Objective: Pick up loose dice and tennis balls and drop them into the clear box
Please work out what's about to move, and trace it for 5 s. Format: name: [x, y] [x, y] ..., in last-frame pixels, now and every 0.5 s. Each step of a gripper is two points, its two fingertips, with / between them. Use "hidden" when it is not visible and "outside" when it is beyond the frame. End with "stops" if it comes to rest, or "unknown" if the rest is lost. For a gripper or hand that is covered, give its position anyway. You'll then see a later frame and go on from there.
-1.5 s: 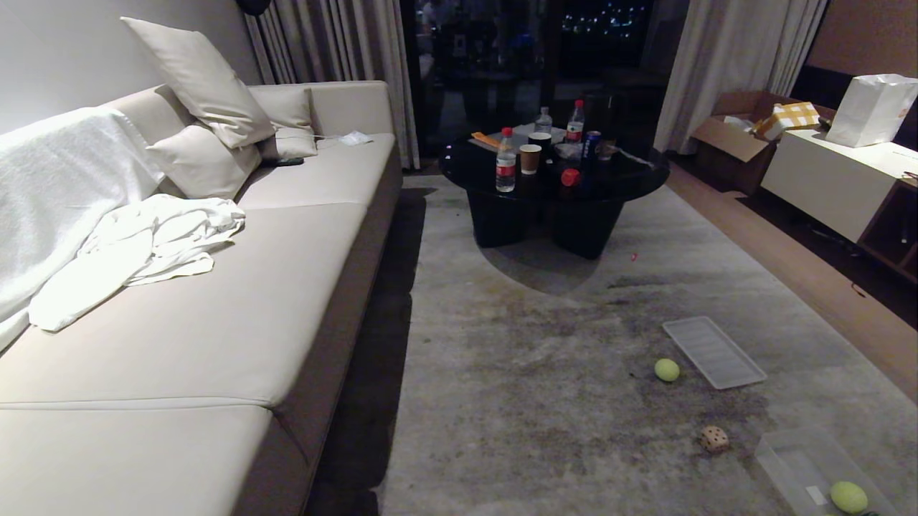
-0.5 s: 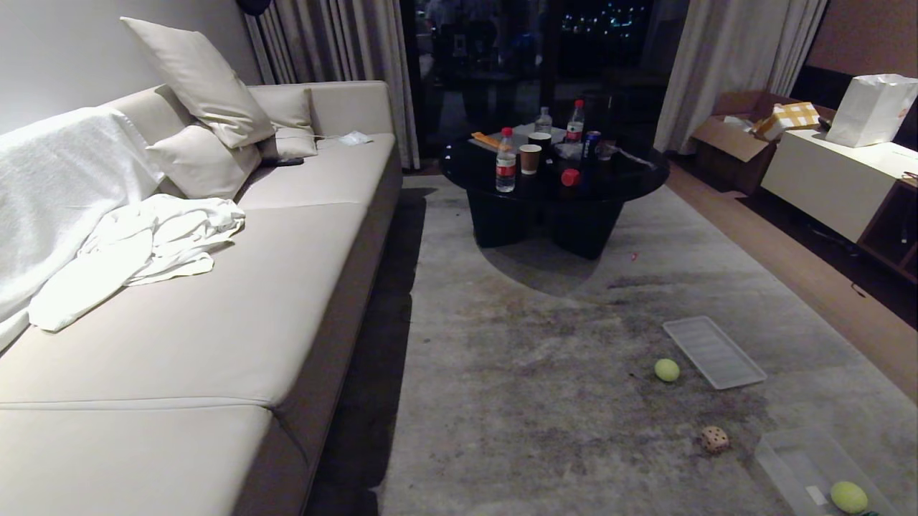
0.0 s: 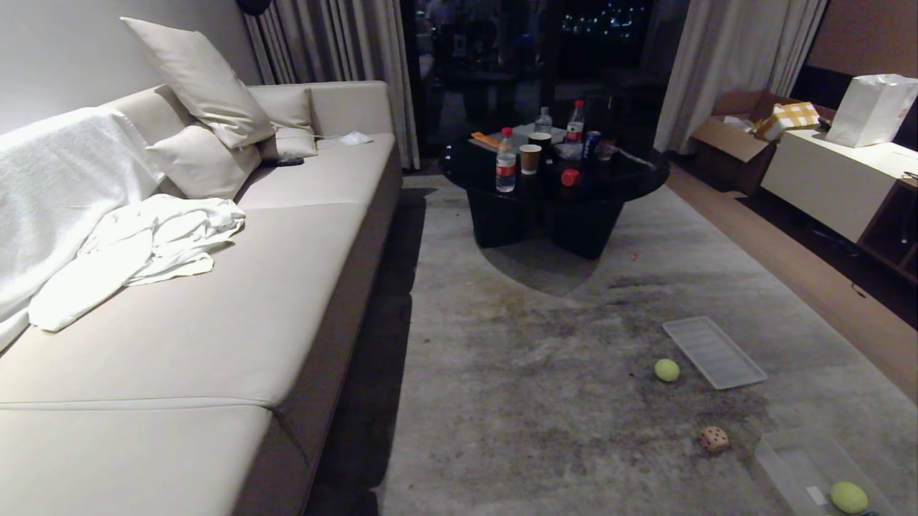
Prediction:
light wooden die with black pips: [714, 439] hidden hidden hidden hidden [658, 473] [619, 454] [570, 433] [556, 421] [557, 401] [558, 381]

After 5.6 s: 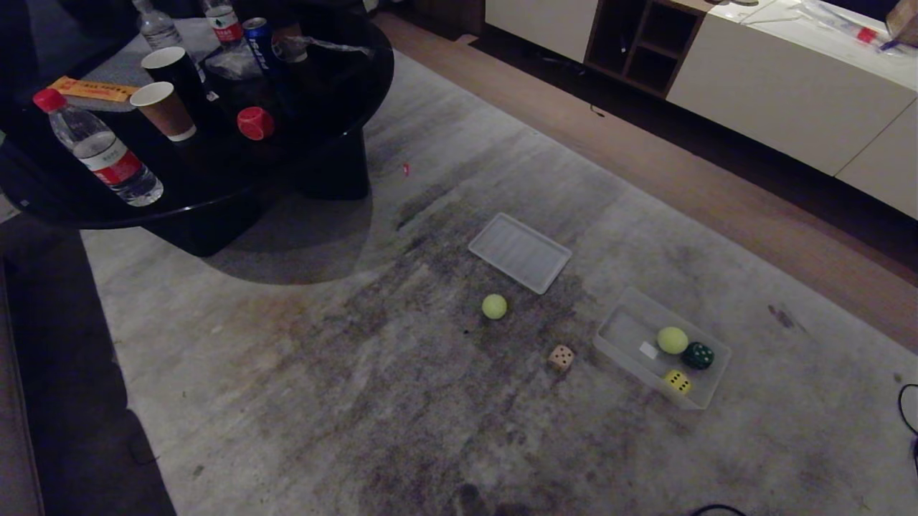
light wooden die with black pips: [561, 357] [565, 339] [570, 320] [575, 301] [584, 282] [588, 275] stops
robot's right gripper: outside outside outside outside outside outside outside outside [877, 404]/[878, 404] [704, 298]/[705, 298] [634, 291]/[645, 294]

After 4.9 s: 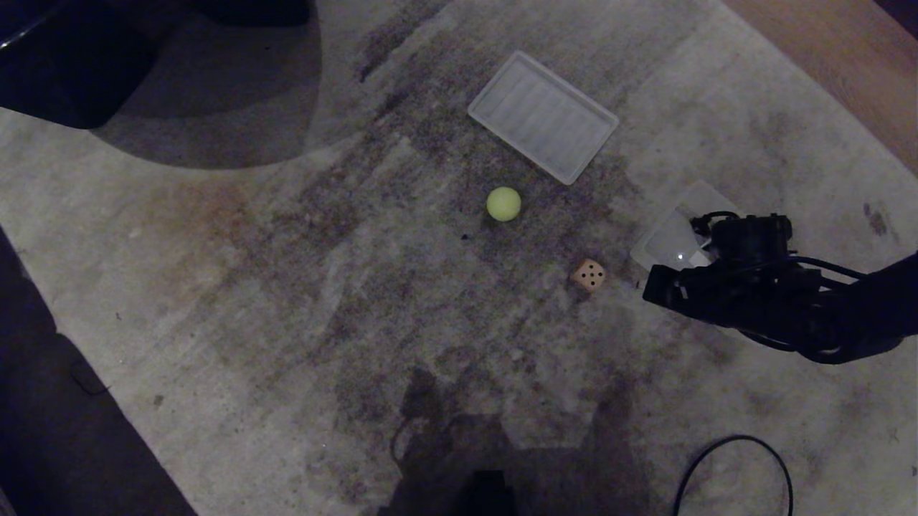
light wooden die with black pips: [588, 275] [588, 275] [581, 274] [579, 274] [572, 273] [574, 268] [582, 274] [619, 283] [694, 317] [838, 435] hidden
robot's right gripper: [641, 291]/[647, 293] [603, 286]/[635, 292] [585, 282]/[625, 281] [578, 278]/[622, 275] [564, 277]/[608, 275] [564, 272]/[591, 270] [570, 277]/[593, 275] [605, 283]/[630, 283] [666, 312]/[696, 312] [814, 417]/[855, 416] outside

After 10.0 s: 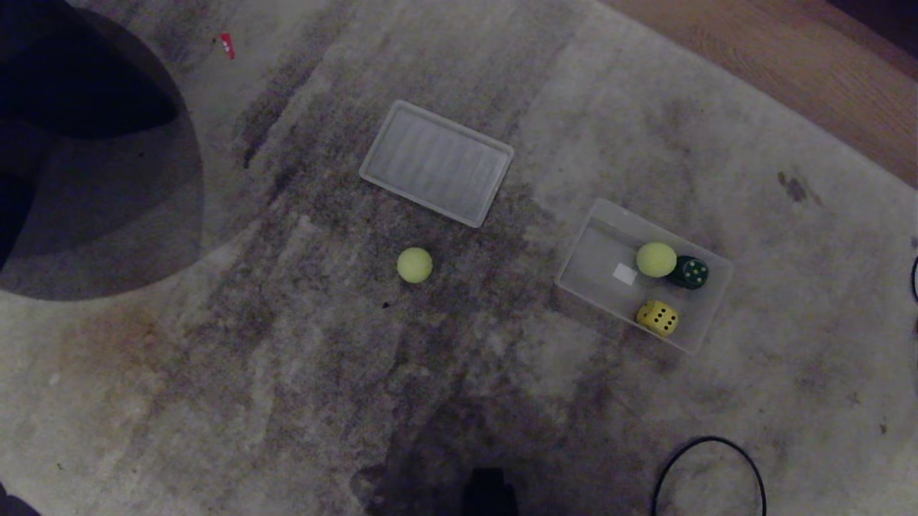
light wooden die with black pips: hidden hidden hidden hidden hidden hidden hidden [663, 221] [648, 226] stops
robot's right gripper: outside outside outside outside outside [799, 331]/[837, 339] [675, 198]/[701, 210] [645, 219]/[670, 228] [634, 223]/[670, 235] [691, 220]/[733, 238] [874, 395]/[875, 395]

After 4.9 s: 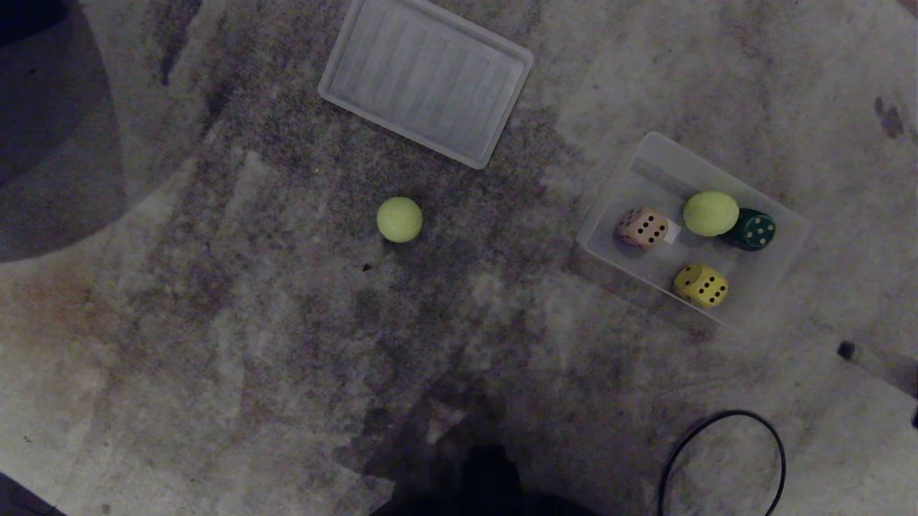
light wooden die with black pips: [643, 228] [643, 228] [643, 228] [643, 228] [631, 240] [617, 256] [604, 274] [595, 290] [591, 297] [628, 320] [717, 368]
robot's right gripper: [850, 358]/[854, 359] outside outside stops

